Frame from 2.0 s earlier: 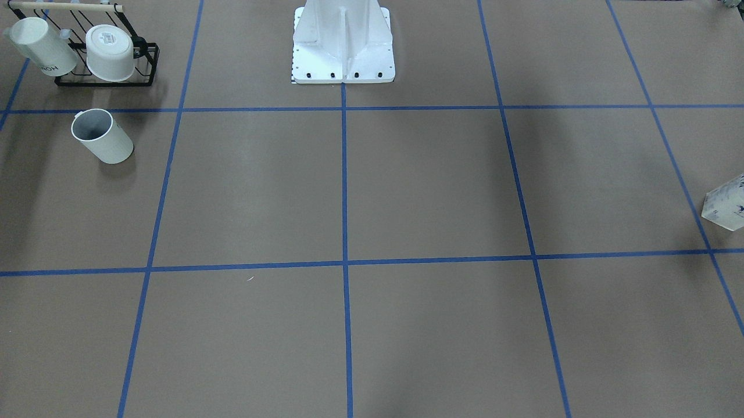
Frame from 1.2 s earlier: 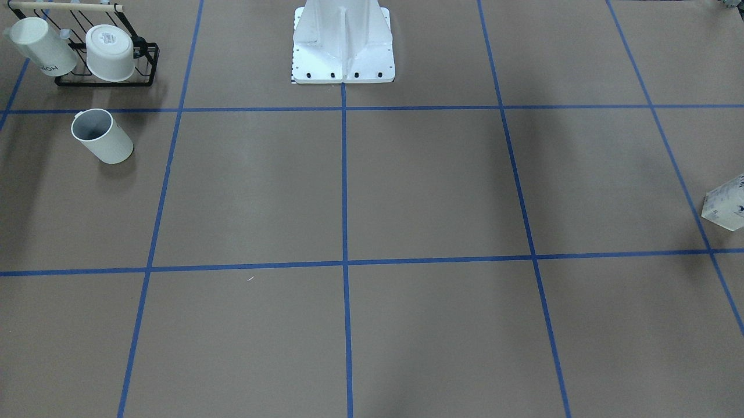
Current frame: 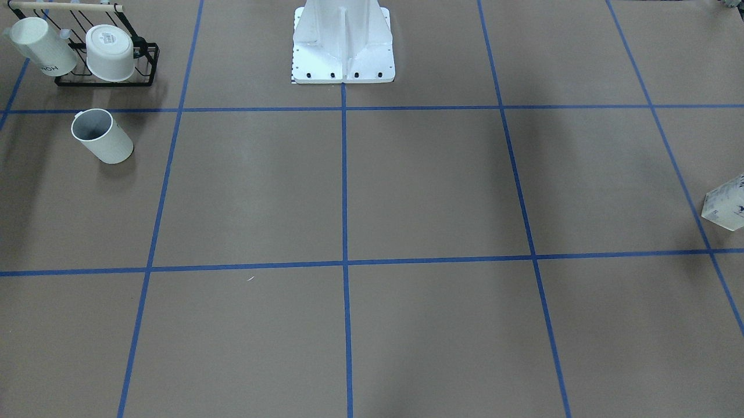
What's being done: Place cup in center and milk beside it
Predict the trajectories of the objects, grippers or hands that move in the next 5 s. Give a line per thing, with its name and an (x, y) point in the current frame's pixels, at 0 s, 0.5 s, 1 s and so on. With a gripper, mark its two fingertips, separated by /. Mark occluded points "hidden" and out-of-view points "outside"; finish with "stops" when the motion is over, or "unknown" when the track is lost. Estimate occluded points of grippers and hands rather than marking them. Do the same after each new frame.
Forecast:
white mug: (102, 136) (102, 136) (102, 136) (102, 136) (102, 136) (102, 136) (102, 136) (102, 136) (102, 136) (101, 137) (118, 145)
robot's right gripper: outside outside outside outside outside (56, 162)/(16, 189) (92, 134)/(58, 161) (97, 127)/(63, 153) (95, 134)/(70, 153) (82, 145)/(80, 146) (80, 152)/(78, 153)

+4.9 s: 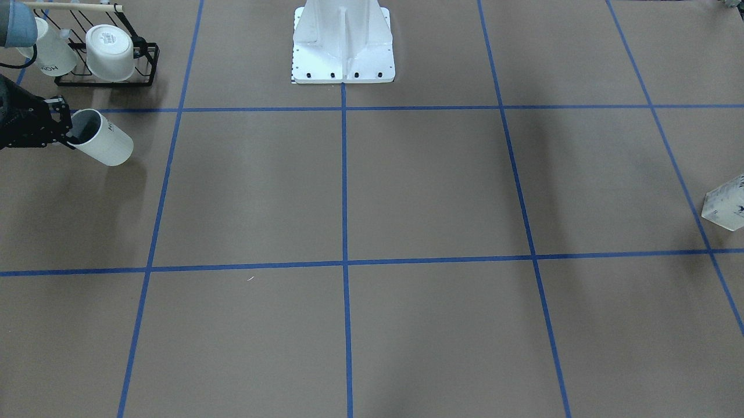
white mug: (100, 137) (183, 173) (266, 209) (338, 241) (338, 247) stops
robot's right gripper: (79, 147)/(77, 148) (114, 175)/(112, 176) (238, 194)/(236, 194) (318, 241)/(316, 241) (322, 247)/(320, 247) (335, 244)/(302, 245) (323, 238)/(274, 240) (295, 237)/(246, 237) (288, 236)/(239, 236) (287, 233)/(238, 233) (284, 228)/(235, 229)

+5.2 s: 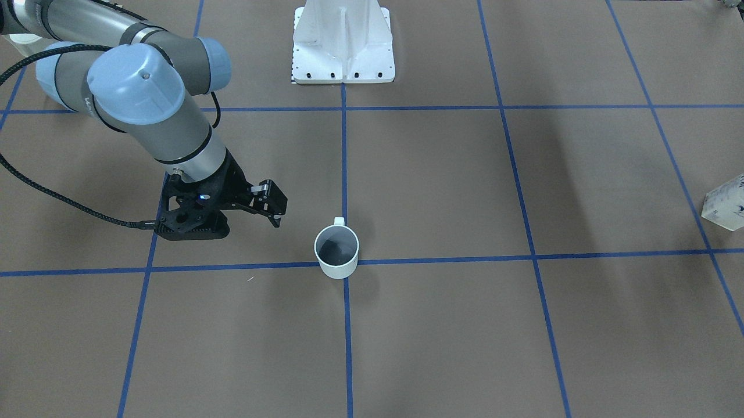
blue and white milk carton: (732, 202) (732, 202) (731, 204) (729, 206) (685, 193) (557, 203) (452, 214) (426, 224) (401, 234) (385, 240) (385, 240)
robot's left gripper: outside outside outside outside (740, 178)/(712, 174) (578, 175)/(554, 174) (461, 200)/(437, 202) (414, 216)/(390, 219) (408, 231)/(384, 234) (402, 229)/(378, 232) (410, 222)/(361, 225)
robot's right gripper: (277, 224)/(228, 226) (237, 222)/(186, 228) (132, 234)/(79, 244) outside outside outside outside outside stops

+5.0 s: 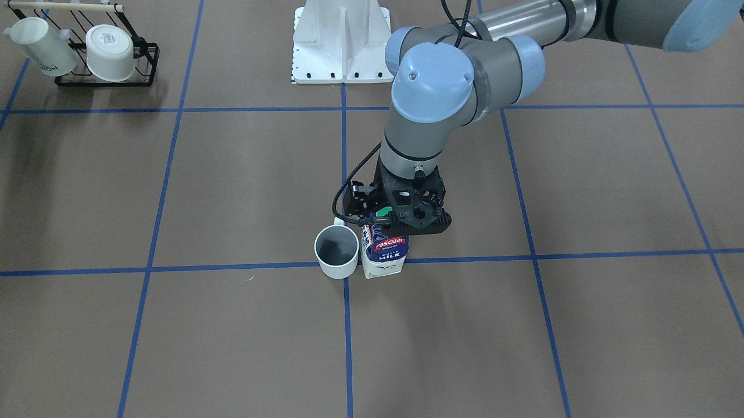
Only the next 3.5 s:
robot's left gripper: (411, 222)/(361, 225) (449, 214)/(397, 215) (593, 199)/(541, 194) (743, 184)/(690, 181) outside outside stops

